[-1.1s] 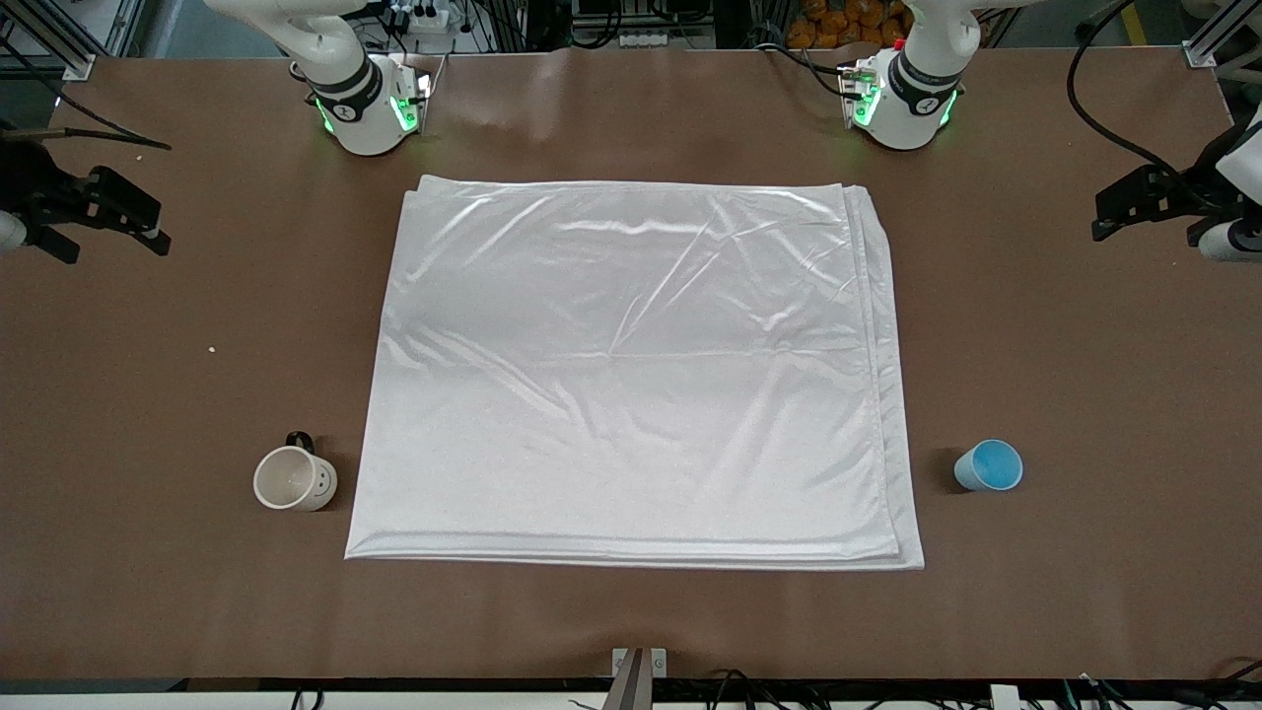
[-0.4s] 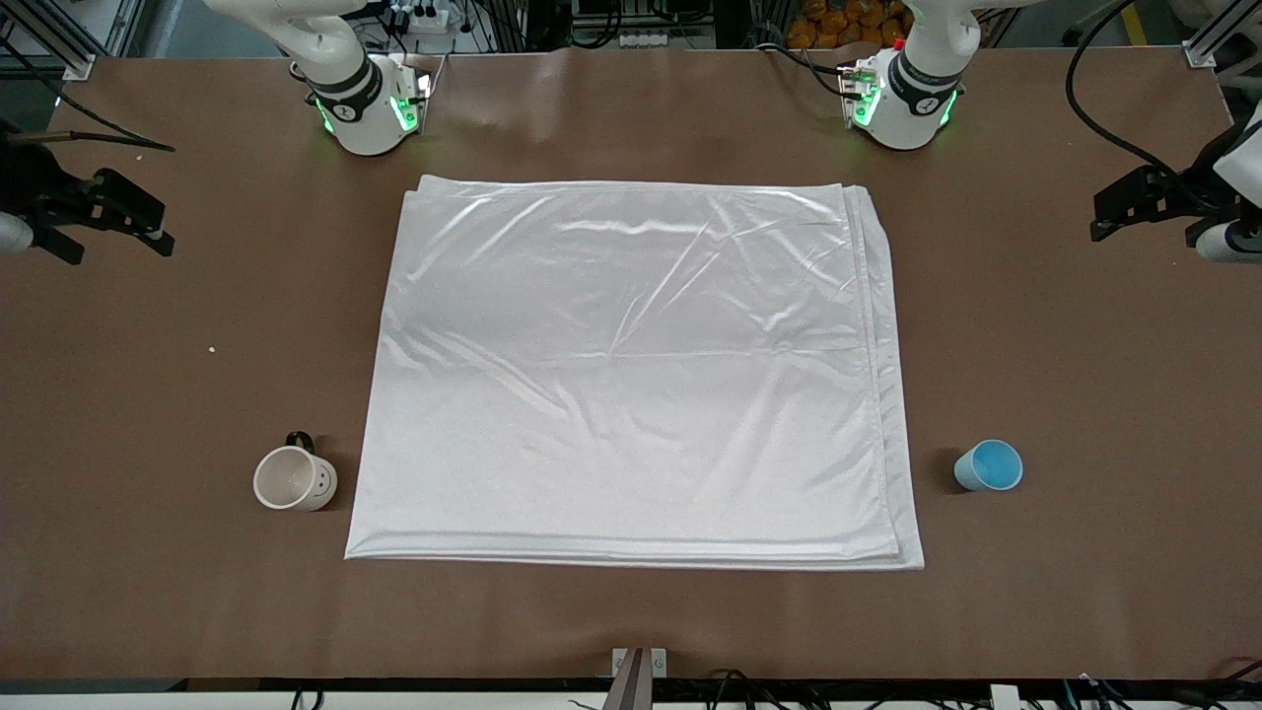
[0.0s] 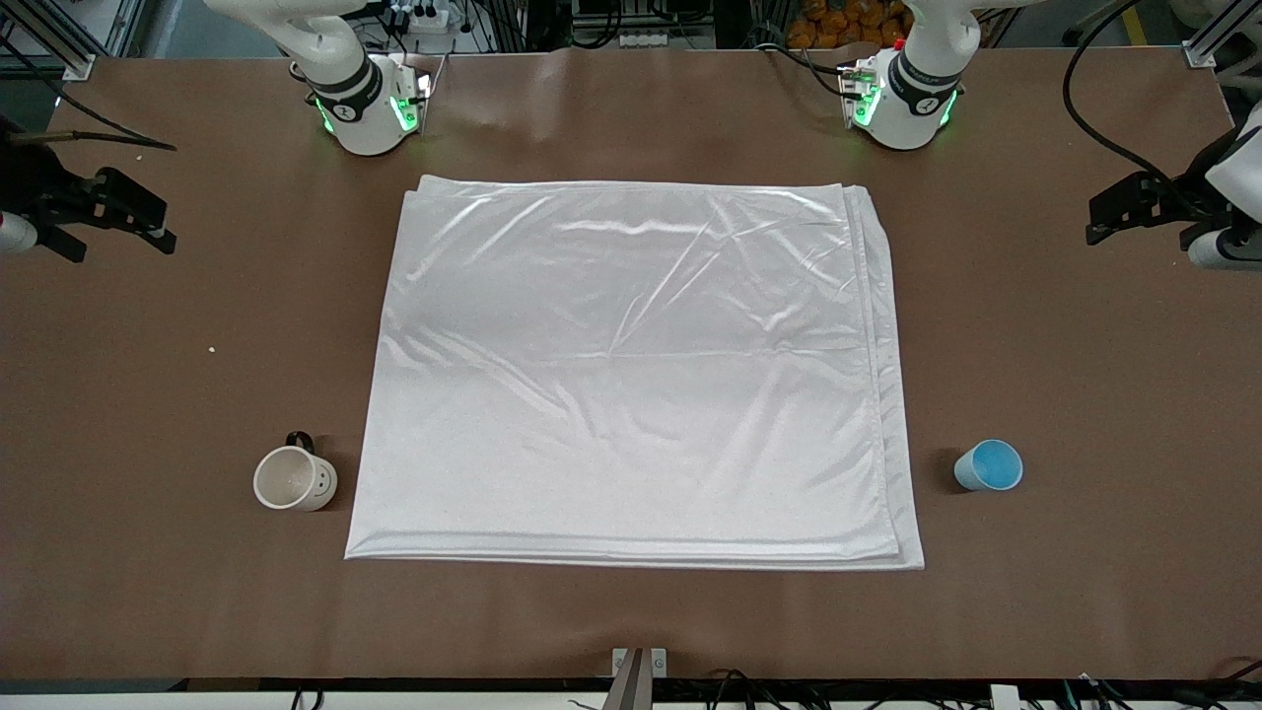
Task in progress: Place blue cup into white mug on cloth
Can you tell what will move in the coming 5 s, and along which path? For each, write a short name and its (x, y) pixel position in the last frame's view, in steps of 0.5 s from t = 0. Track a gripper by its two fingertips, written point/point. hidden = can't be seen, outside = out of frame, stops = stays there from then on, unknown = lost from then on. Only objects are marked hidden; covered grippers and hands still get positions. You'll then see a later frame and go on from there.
white mug: (296, 477) (296, 477) (296, 477) (296, 477) (296, 477) (293, 482) (327, 476) (441, 443) (594, 400) (664, 385) (677, 381)
blue cup: (990, 465) (990, 465) (990, 465) (990, 465) (990, 465) (992, 464) (1001, 465) (1008, 461) (978, 452) (892, 446) (828, 431)
left gripper: (170, 252)/(174, 239) (193, 278)/(197, 264) (274, 377)/(276, 363) (308, 422)/(311, 409) (310, 448)/(314, 434) (306, 458)/(310, 444) (339, 448)/(343, 434) (450, 413)/(454, 400) (603, 375)/(606, 363) (674, 361)/(677, 349) (685, 359)/(689, 347)
right gripper: (1090, 243)/(1088, 229) (1065, 321)/(1063, 308) (1037, 410)/(1035, 396) (1019, 445)/(1019, 432) (1002, 460)/(1002, 448) (1003, 468)/(1003, 455) (1015, 468)/(1015, 455) (1023, 463)/(1023, 449) (996, 455)/(995, 441) (908, 447)/(906, 434) (838, 433)/(835, 421)

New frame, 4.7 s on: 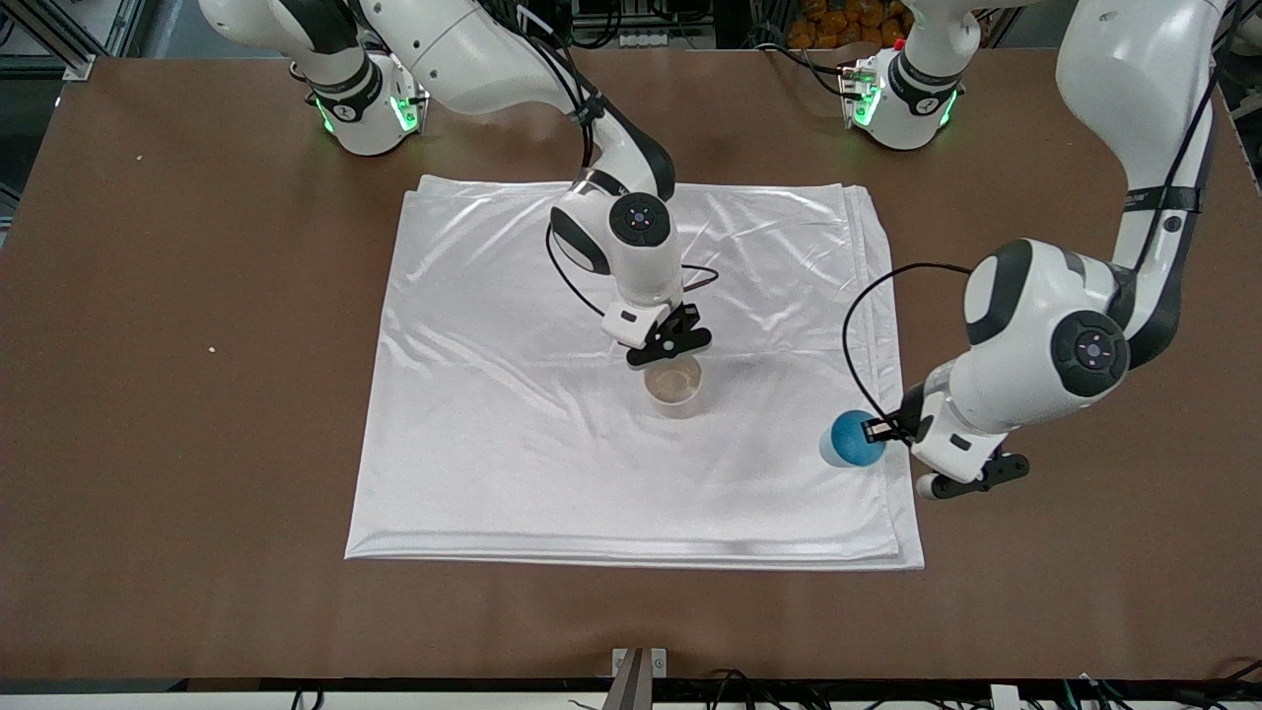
blue cup: (854, 438) (810, 426) (758, 402) (709, 381) (684, 373) stops
left gripper: (684, 359)/(688, 347) (686, 359)/(690, 347) (640, 311)/(644, 298) (567, 267)/(571, 252) (385, 241)/(390, 223) (201, 260)/(205, 247) (208, 296)/(212, 282) (209, 312)/(213, 298) (218, 318)/(222, 304) stops
right gripper: (868, 440)/(866, 428) (818, 428)/(814, 416) (762, 404)/(758, 392) (710, 382)/(706, 370) (680, 373)/(676, 361) (668, 369)/(665, 357) (667, 374)/(662, 357) (702, 412)/(696, 395) (824, 464)/(818, 448) (971, 457)/(967, 440) (1074, 391)/(1071, 374)

